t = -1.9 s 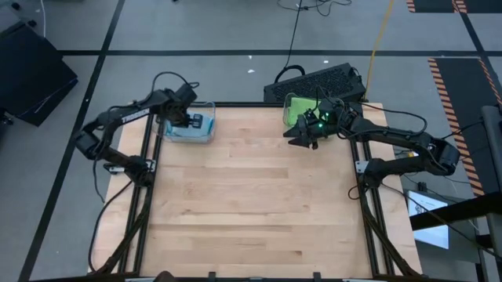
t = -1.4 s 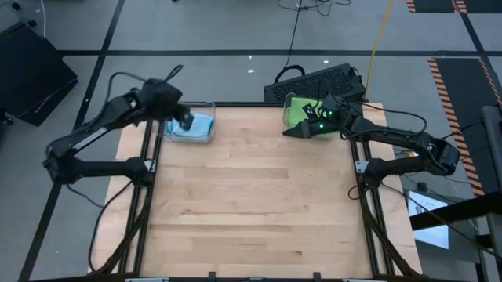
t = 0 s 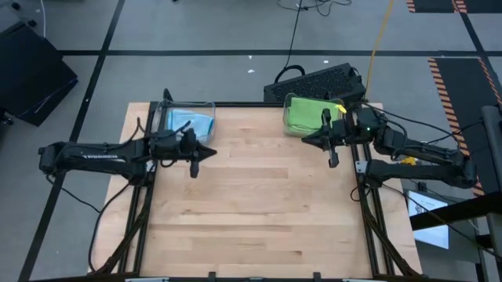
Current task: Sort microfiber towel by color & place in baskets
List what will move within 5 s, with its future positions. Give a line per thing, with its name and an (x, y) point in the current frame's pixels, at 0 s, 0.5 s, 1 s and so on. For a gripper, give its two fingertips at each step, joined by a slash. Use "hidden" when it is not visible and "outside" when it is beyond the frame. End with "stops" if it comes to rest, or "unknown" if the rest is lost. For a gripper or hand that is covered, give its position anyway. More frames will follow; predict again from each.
robot's left gripper: (217, 152)/(217, 153) (216, 163)/(216, 163) (212, 163)/(212, 163) (210, 160)/(210, 160) (205, 158)/(205, 158) (197, 156)/(197, 156) (197, 157)/(197, 157) (197, 164)/(197, 164) stops
robot's right gripper: (302, 139)/(302, 139) (303, 141)/(303, 141) (311, 150)/(311, 150) (320, 152)/(320, 152) (316, 158)/(316, 158) (317, 154)/(317, 154) (317, 152)/(317, 152) (315, 154)/(315, 154) (315, 167)/(315, 167) (318, 176)/(318, 176) (316, 177)/(316, 177)

